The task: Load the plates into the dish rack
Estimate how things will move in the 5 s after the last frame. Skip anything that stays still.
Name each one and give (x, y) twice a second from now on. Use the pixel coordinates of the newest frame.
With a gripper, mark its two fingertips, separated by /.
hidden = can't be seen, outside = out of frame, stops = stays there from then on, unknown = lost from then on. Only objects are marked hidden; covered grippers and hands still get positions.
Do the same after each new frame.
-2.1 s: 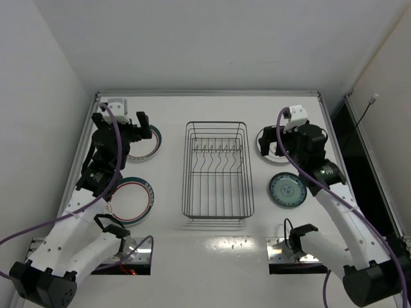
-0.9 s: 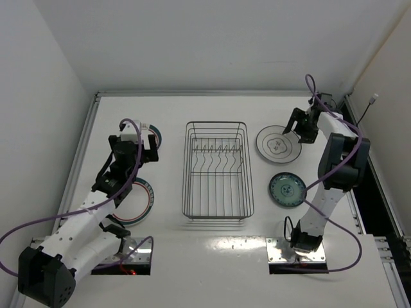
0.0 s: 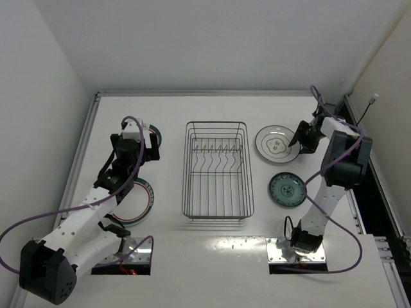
white plate with thin dark rim: (277, 144) (272, 143) (276, 125) (280, 116) (261, 127) (251, 144) (241, 147) (238, 150) stops
robot's right gripper: (291, 146)/(299, 152) (291, 151)/(292, 151) (296, 122)/(296, 122) (301, 116)/(301, 116) (279, 124)/(279, 124) (265, 133)/(265, 133) (251, 135)/(251, 135) (247, 141)/(253, 140) (298, 147)/(321, 156) (304, 180)/(322, 197) (293, 189)/(303, 202)

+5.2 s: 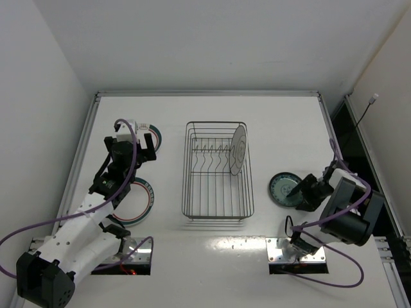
small blue-green patterned plate: (288, 190) (273, 159) (260, 126) hidden hidden hidden (229, 145) (229, 151) hidden hidden hidden
robot's left gripper: (127, 144)/(151, 142) (126, 144)/(151, 142) (128, 145)/(153, 143) (128, 145)/(152, 143) (127, 146)/(152, 144) (128, 146)/(153, 144) (129, 146)/(154, 145) (129, 146)/(154, 145) (127, 148)/(152, 145) (107, 149)/(125, 136) (122, 157)/(131, 147)
robot's right gripper: (288, 196)/(295, 206) (288, 194)/(288, 194) (297, 124)/(297, 124) (237, 130)/(237, 130) (238, 135)/(238, 135) (239, 141)/(239, 141) (239, 143)/(239, 143) (232, 153)/(233, 153) (231, 150)/(236, 150) (214, 171)/(220, 170) (215, 173)/(222, 172)

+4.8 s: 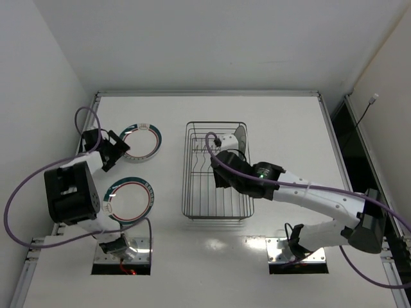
plate with green and red rim: (141, 142) (140, 138) (142, 124) (168, 109) (206, 134) (217, 140) (216, 142) (219, 142) (224, 141) (221, 147) (223, 150)
robot's left gripper: (116, 161)/(129, 147) (128, 151)/(128, 151) (123, 130)/(123, 130) (155, 116)/(156, 116) (184, 137)/(184, 137) (149, 144)/(168, 139) (123, 174)/(145, 163) (110, 179)/(130, 165) (109, 179)/(129, 164) (109, 179)/(129, 164) (121, 190)/(138, 174)
robot's right gripper: (216, 175)/(223, 174) (215, 175)/(222, 173) (221, 165)/(230, 164) (215, 150)/(236, 149) (225, 140)/(225, 140) (233, 137)/(234, 137) (231, 141)/(232, 141) (235, 146)/(235, 146) (239, 136)/(240, 136) (227, 148)/(228, 148) (227, 143)/(243, 143)

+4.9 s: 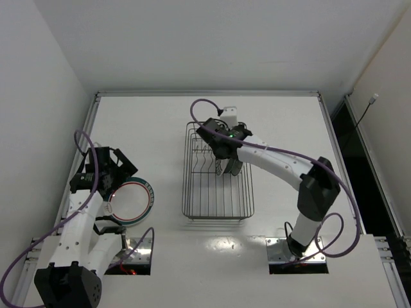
plate with green and red rim: (128, 201) (128, 201) (131, 198) (151, 168) (153, 166) (154, 164) (158, 149) (163, 112) (203, 129) (217, 125) (224, 123)
robot's left gripper: (118, 186)/(136, 170) (138, 201)/(147, 189) (146, 186)/(146, 186) (152, 144)/(152, 144) (131, 179)/(141, 167) (140, 187)/(145, 180) (140, 160)/(140, 159) (146, 127)/(146, 127) (178, 140)/(178, 140) (178, 147)/(184, 142) (124, 149)/(146, 139)
robot's right gripper: (227, 145)/(239, 146) (230, 141)/(248, 142) (224, 147)/(241, 148) (232, 147)/(248, 147) (228, 150)/(251, 151) (225, 150)/(248, 151) (232, 149)/(255, 150) (222, 147)/(242, 147) (202, 147)/(217, 145) (230, 130)/(231, 130) (214, 149)/(216, 149)

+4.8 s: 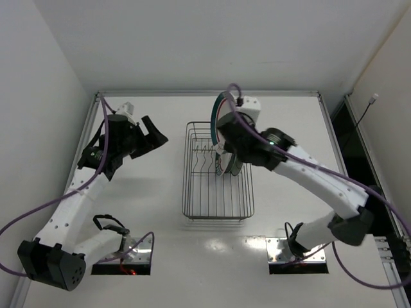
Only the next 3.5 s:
plate with green and red rim: (224, 123) hidden (211, 141) (212, 142) (213, 145) (216, 147) (219, 148) (221, 148)
robot's left gripper: (151, 146)/(166, 138) (112, 154)/(135, 143) (110, 166)/(133, 155) stops
robot's right gripper: (229, 139)/(231, 139) (222, 150)/(223, 151) (228, 153)/(230, 153) (227, 151)/(228, 151) (223, 156)/(224, 156) (217, 158)/(222, 158) (211, 140)/(237, 141) (236, 149)/(263, 149)

